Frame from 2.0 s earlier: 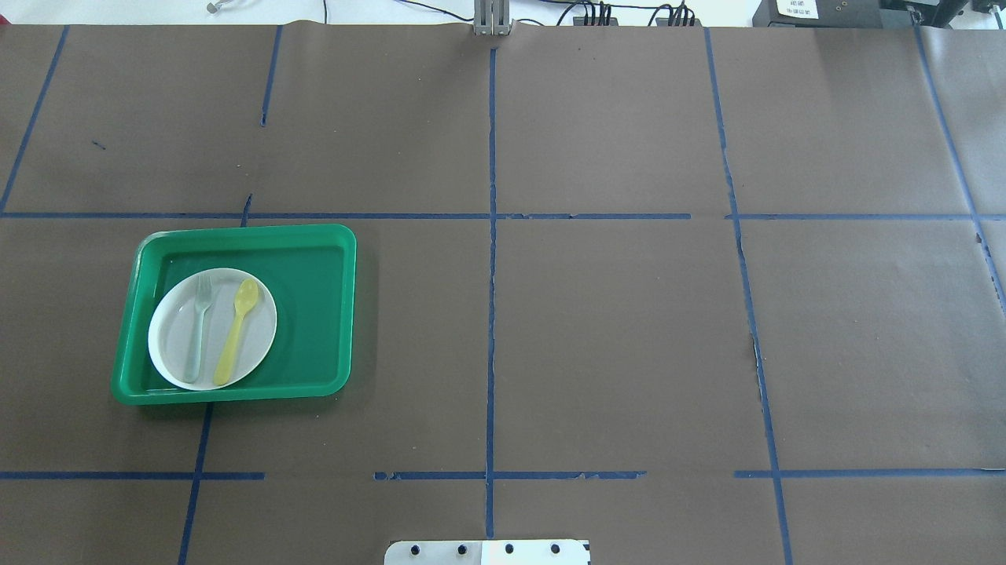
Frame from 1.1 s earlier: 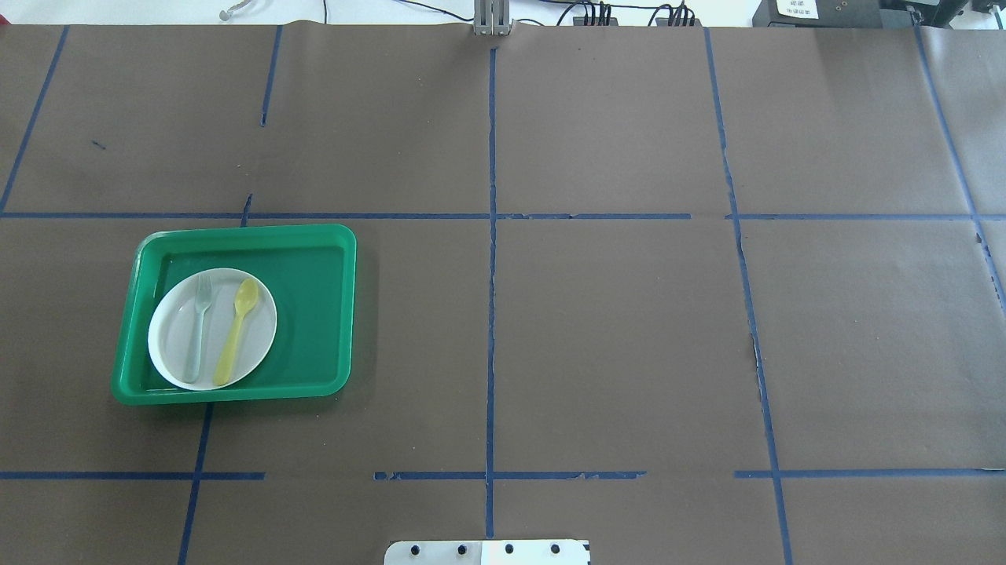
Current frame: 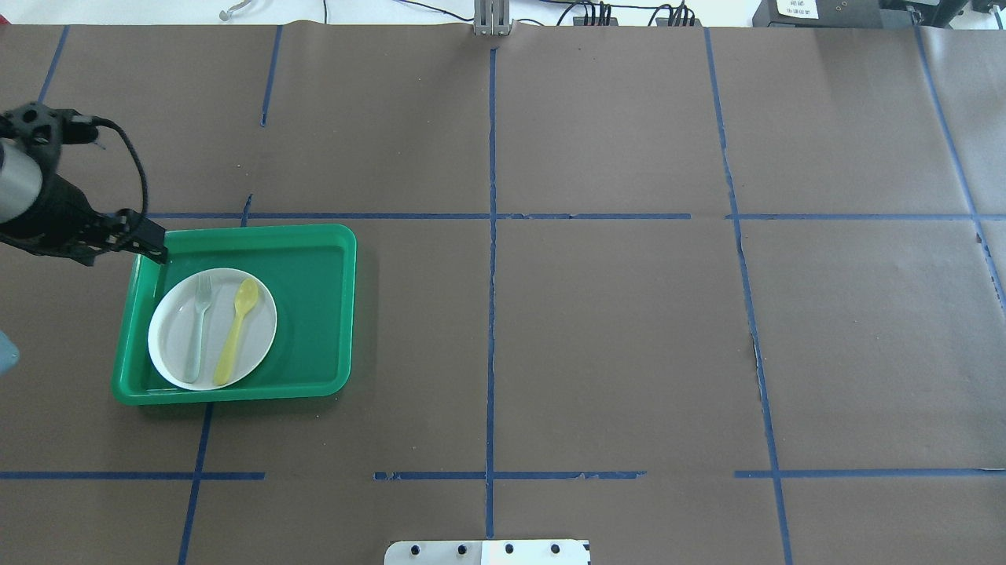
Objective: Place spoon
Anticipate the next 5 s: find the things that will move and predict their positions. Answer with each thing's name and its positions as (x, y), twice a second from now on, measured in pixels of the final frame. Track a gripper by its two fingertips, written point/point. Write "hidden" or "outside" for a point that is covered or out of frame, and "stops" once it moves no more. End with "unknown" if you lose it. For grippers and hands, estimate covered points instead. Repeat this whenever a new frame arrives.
yellow plastic spoon: (236, 331) (236, 331) (236, 331) (236, 331) (236, 331) (236, 331) (236, 331) (232, 324) (219, 303) (226, 296) (264, 298)
robot's left gripper: (101, 263)/(170, 262) (162, 294)/(225, 294) (189, 312)/(241, 311) (203, 319)/(247, 319) (212, 324)/(250, 325) (216, 325)/(249, 325) (223, 326)/(242, 326) (229, 325)/(238, 325) (222, 308)/(231, 308) (209, 288)/(220, 288) (260, 281)/(270, 280)

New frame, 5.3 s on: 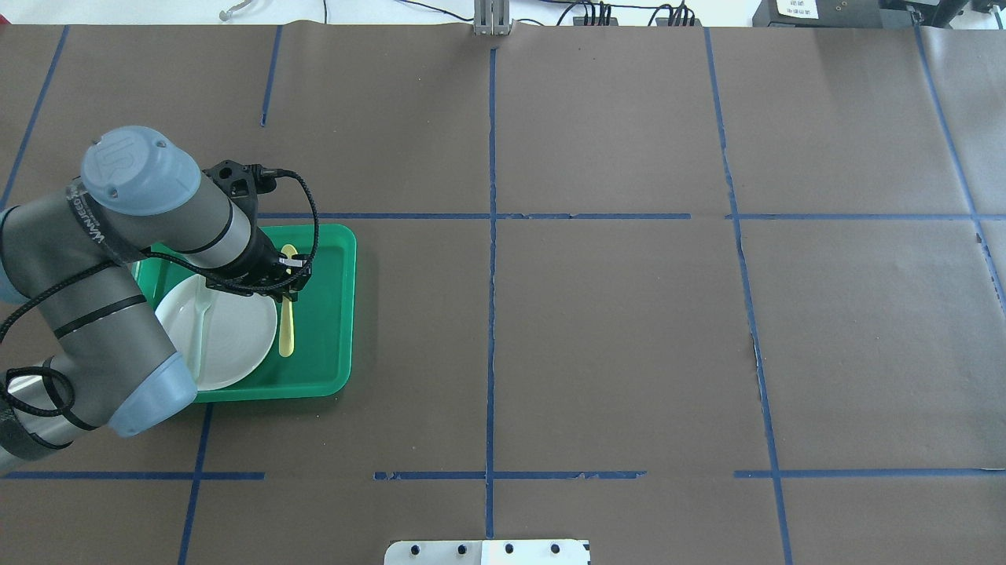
yellow plastic spoon: (288, 300) (305, 319) (313, 327) stops
robot's left gripper: (280, 295)/(290, 294) (297, 316)/(307, 315) (305, 326)/(314, 325) (300, 326)/(320, 324) (281, 321)/(334, 317) (253, 269)/(316, 263) (177, 224)/(248, 229) outside/(68, 200) outside outside outside

